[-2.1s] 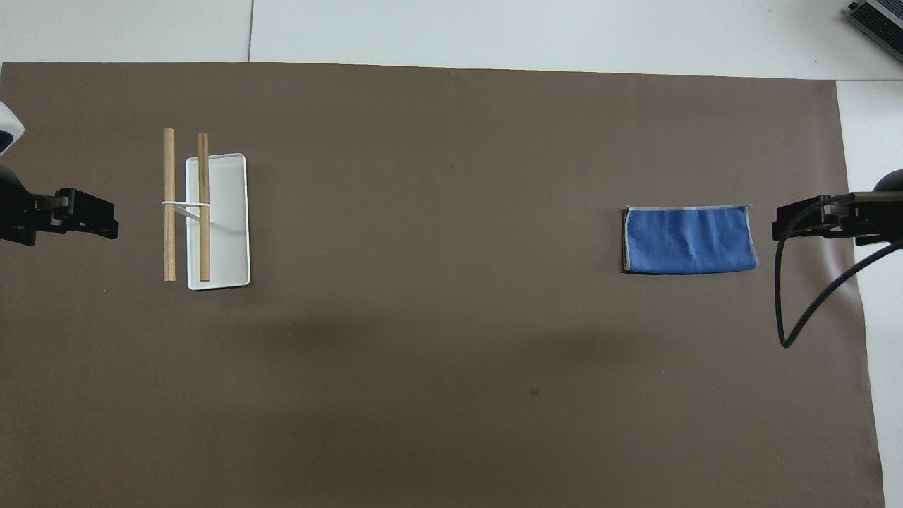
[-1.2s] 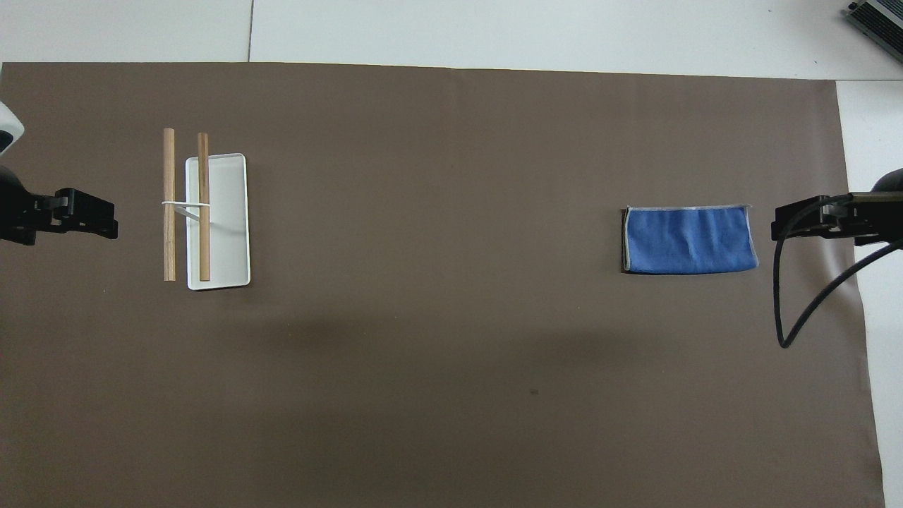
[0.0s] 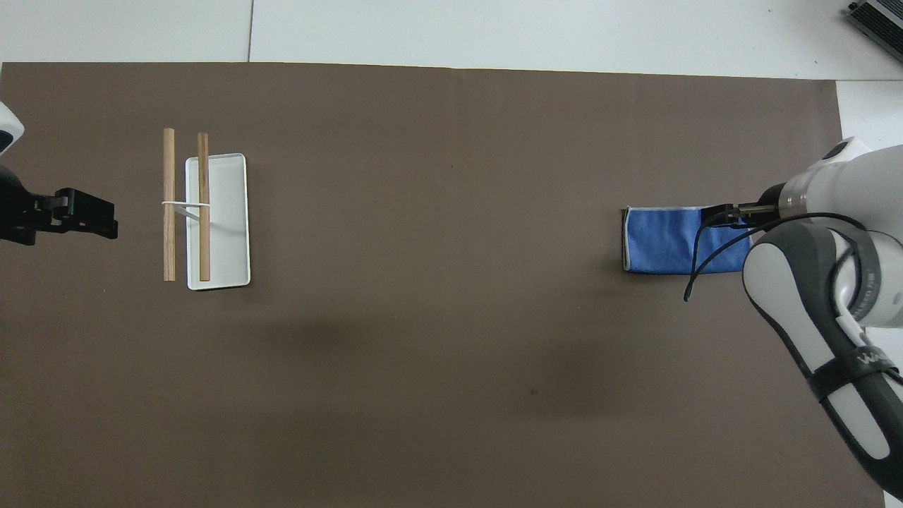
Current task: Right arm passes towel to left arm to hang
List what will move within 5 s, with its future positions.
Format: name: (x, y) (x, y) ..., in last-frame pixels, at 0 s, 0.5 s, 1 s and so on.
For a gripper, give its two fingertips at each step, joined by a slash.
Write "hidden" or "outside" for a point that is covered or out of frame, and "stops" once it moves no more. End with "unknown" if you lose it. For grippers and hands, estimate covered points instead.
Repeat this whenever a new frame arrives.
blue towel: (690, 240) (690, 240) (689, 238) (686, 234) (670, 222) (640, 201) (596, 198) (552, 195) (505, 201) (468, 205) (447, 203)
robot's left gripper: (109, 229)/(31, 236) (109, 229)/(31, 236) (109, 229)/(31, 236) (109, 229)/(31, 236) (109, 229)/(31, 236) (109, 229)/(31, 236) (109, 229)/(31, 236) (112, 231)/(34, 237) (192, 224)/(131, 253) (290, 177)/(259, 236) (349, 169)/(334, 237)
robot's right gripper: (756, 222)/(702, 222) (720, 231)/(672, 233) (708, 237)/(662, 240) (692, 233)/(673, 234) (677, 221)/(675, 221) (647, 199)/(645, 199) (606, 200)/(604, 200) (568, 194)/(566, 193) (524, 198)/(522, 196) (485, 193)/(484, 191) (466, 195)/(464, 193)

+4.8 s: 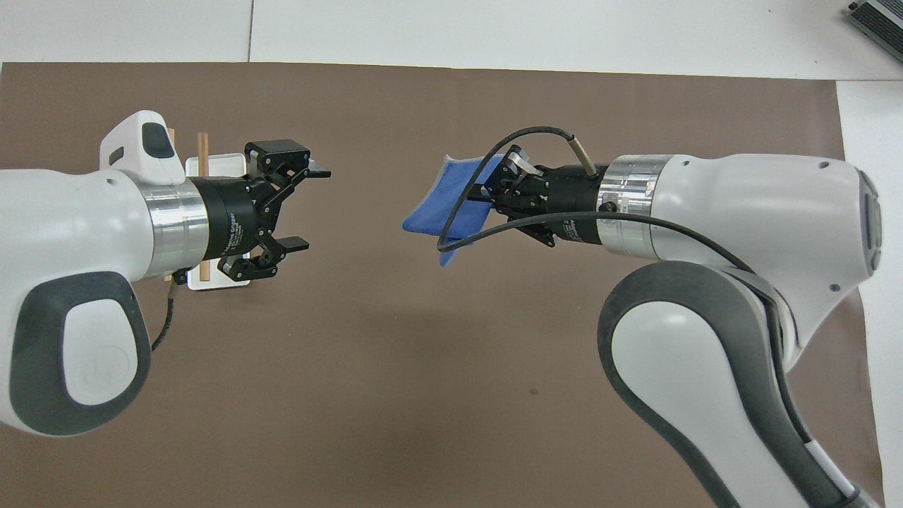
blue towel: (453, 205) (439, 200) (435, 197) (429, 200) (429, 200) (430, 199) (417, 205) (330, 179) (236, 187) (194, 178) (175, 176)
robot's left gripper: (323, 171)/(304, 238) (376, 176)/(365, 243) (388, 173)/(380, 238) (399, 167)/(396, 227) (400, 180)/(398, 212) (395, 194)/(395, 196) (384, 191)/(384, 192) (304, 159)/(304, 160) (195, 154)/(195, 155) (119, 138)/(119, 139) (94, 154)/(94, 155)
robot's right gripper: (472, 196)/(470, 194) (458, 191)/(456, 188) (457, 187)/(455, 184) (450, 191)/(448, 188) (450, 191)/(448, 188) (450, 191)/(448, 188) (456, 200)/(443, 179) (532, 210)/(490, 162) (615, 231)/(566, 189) (684, 240)/(624, 211) (803, 231)/(735, 212)

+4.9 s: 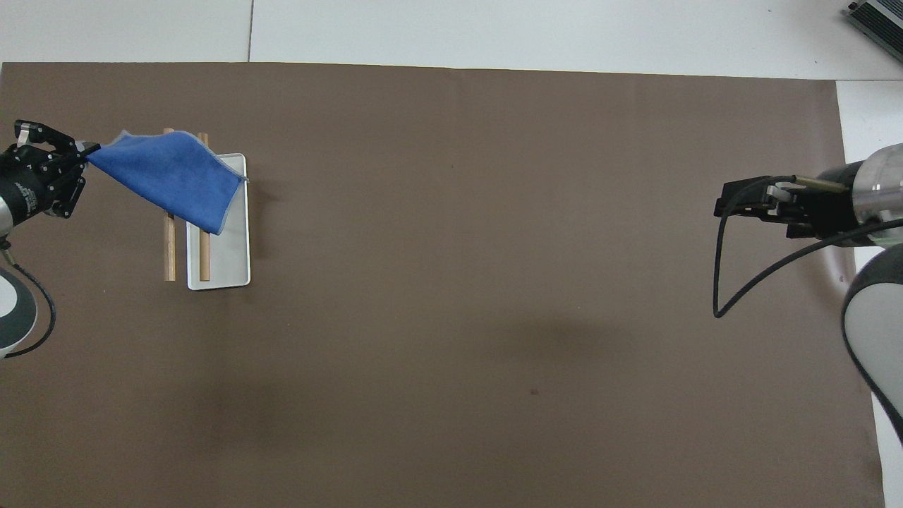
blue towel: (172, 175) (184, 181) (192, 188) (195, 189) stops
robot's left gripper: (90, 146)/(90, 147) (112, 179)/(113, 180) (132, 210)/(132, 211) (134, 209)/(135, 218) (129, 192)/(131, 237) (120, 183)/(105, 226) (65, 173)/(26, 213) (55, 196)/(0, 227) (78, 205)/(17, 220) (95, 210)/(28, 226) (117, 204)/(38, 219)
robot's right gripper: (785, 229)/(718, 210) (837, 241)/(766, 223) (837, 249)/(766, 232) (834, 254)/(762, 242) stops

